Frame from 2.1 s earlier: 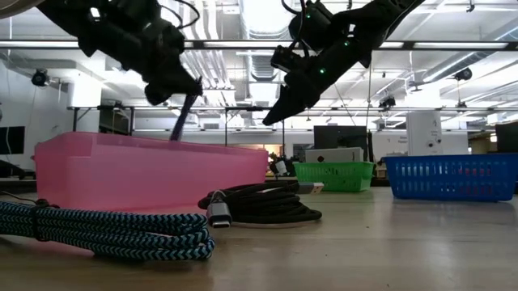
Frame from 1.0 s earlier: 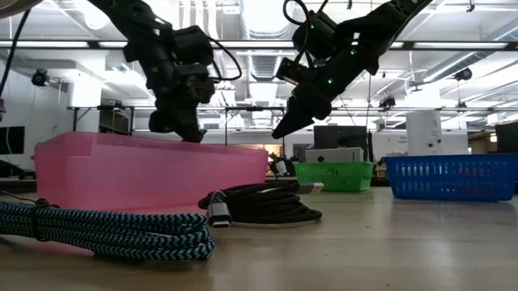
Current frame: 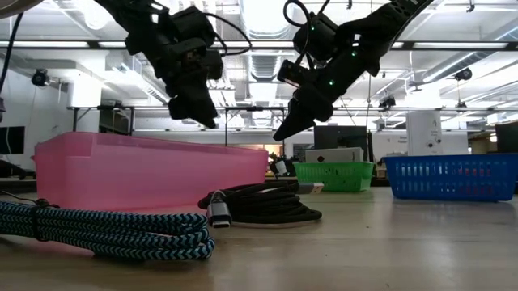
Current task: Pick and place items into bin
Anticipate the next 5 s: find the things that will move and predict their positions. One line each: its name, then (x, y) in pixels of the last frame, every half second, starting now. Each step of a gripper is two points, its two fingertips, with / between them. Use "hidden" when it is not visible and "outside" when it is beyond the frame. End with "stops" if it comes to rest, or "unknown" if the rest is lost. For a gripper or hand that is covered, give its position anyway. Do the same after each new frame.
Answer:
coiled black USB cable: (261, 204) (261, 204) (261, 204) (261, 204) (261, 204) (261, 204) (262, 204) (268, 206) (275, 192) (268, 123) (248, 30)
robot's left gripper: (214, 123)/(215, 115) (211, 93)/(210, 82) (185, 46)/(179, 32) (153, 44)/(144, 29) (150, 44)/(140, 30) (156, 57)/(147, 44) (154, 48)/(145, 34) (155, 52)/(146, 38) (155, 52)/(146, 38) (156, 51)/(147, 37) (172, 28)/(161, 16)
robot's right gripper: (275, 140)/(275, 139) (275, 140)/(275, 140) (264, 116)/(263, 118) (272, 62)/(268, 62) (315, 67)/(285, 75) (315, 131)/(280, 132) (291, 190)/(259, 184) (303, 215)/(273, 207) (299, 217)/(298, 216) (290, 121)/(289, 121) (262, 4)/(261, 4)

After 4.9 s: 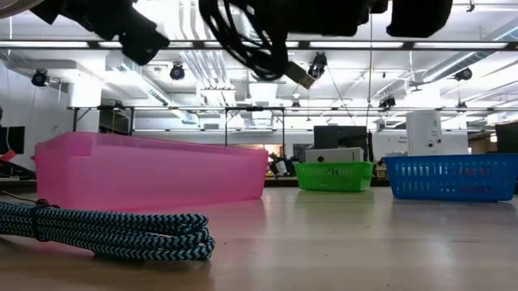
coiled black USB cable: (248, 37) (245, 3) (246, 0) (244, 2) (244, 5) (242, 8) (240, 10) (231, 15) (219, 21) (223, 42) (231, 63)
robot's left gripper: (167, 36)/(156, 23) outside outside outside outside outside outside outside (217, 8)/(216, 7) (222, 36)/(221, 35) (224, 56)/(225, 56)
robot's right gripper: (265, 25)/(264, 25) outside outside outside outside outside outside outside (305, 63)/(295, 66) (299, 88)/(295, 88) (293, 63)/(291, 62)

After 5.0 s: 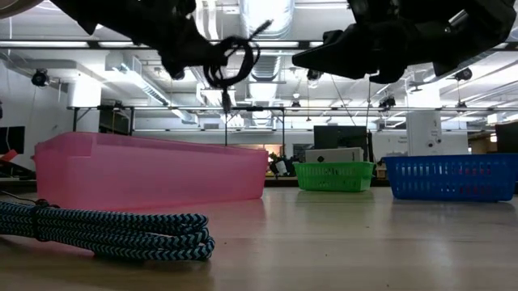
coiled black USB cable: (231, 63) (201, 93) (168, 113) (138, 132) hidden hidden hidden hidden hidden hidden hidden
robot's left gripper: (224, 56)/(225, 56) (197, 83)/(198, 82) (163, 116)/(164, 115) (144, 129)/(145, 128) (128, 136)/(132, 133) (132, 121)/(137, 110) (217, 51)/(219, 32) (242, 6)/outside (244, 12)/outside outside outside
robot's right gripper: (293, 63)/(291, 62) (290, 76)/(289, 76) (291, 88)/(290, 87) (292, 90)/(291, 89) (292, 91)/(291, 90) (293, 92)/(292, 91) (293, 92)/(292, 91) (293, 92)/(292, 91) (322, 57)/(316, 58) (323, 52)/(317, 55) (324, 57)/(318, 59)

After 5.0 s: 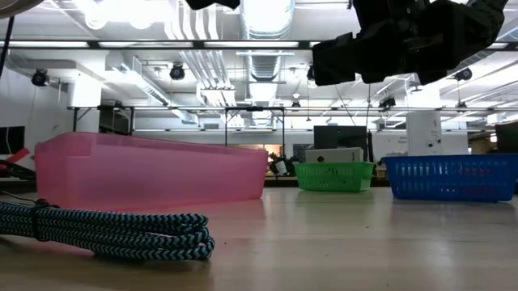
blue and black braided cable: (93, 231) (93, 231) (93, 231) (93, 231) (93, 231) (93, 231) (93, 232) (93, 228) (95, 223) (146, 142) (210, 56)
robot's left gripper: outside (223, 3)/outside (199, 36)/(189, 2) (175, 100)/(159, 72) (123, 149)/(94, 127) (114, 147)/(70, 126) (112, 176)/(59, 168) (96, 224)/(35, 229) (87, 226)/(58, 229) (110, 155)/(105, 154) (239, 25)/(238, 24)
robot's right gripper: (324, 57)/(318, 59) (324, 59)/(318, 59) (322, 63)/(316, 63) (319, 67)/(313, 68) (321, 72)/(315, 73) (320, 73)/(315, 73) (327, 85)/(322, 86) (328, 86)/(323, 87) (328, 84)/(322, 85) stops

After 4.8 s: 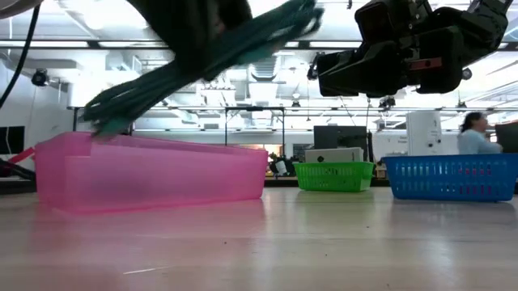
blue and black braided cable: (202, 63) (223, 44) (182, 122) hidden hidden hidden hidden hidden hidden hidden hidden
robot's left gripper: (206, 60)/(204, 59) (233, 42)/(233, 41) (193, 123)/(193, 123) (194, 135)/(195, 135) (246, 73)/(249, 70) (188, 24)/(183, 17) (134, 39)/(123, 30) (127, 69)/(118, 63) (127, 73)/(118, 68) stops
robot's right gripper: (326, 81)/(320, 82) (325, 80)/(319, 81) (325, 81)/(319, 81) (325, 81)/(319, 81) (324, 81)/(319, 81) (325, 81)/(319, 82) (325, 82)/(319, 82) (317, 73)/(312, 74) (350, 63)/(347, 65) (400, 73)/(397, 75) (413, 78)/(410, 80)

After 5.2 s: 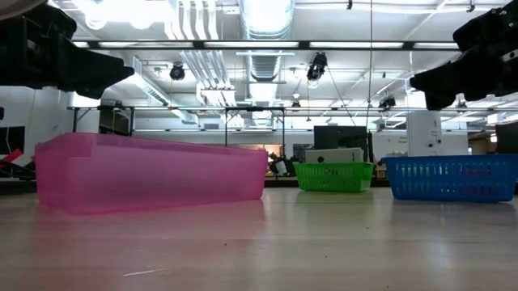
robot's left gripper: (128, 76)/(119, 71) (128, 78)/(119, 71) (126, 81)/(123, 78) (127, 88)/(125, 87) (128, 90)/(126, 89) stops

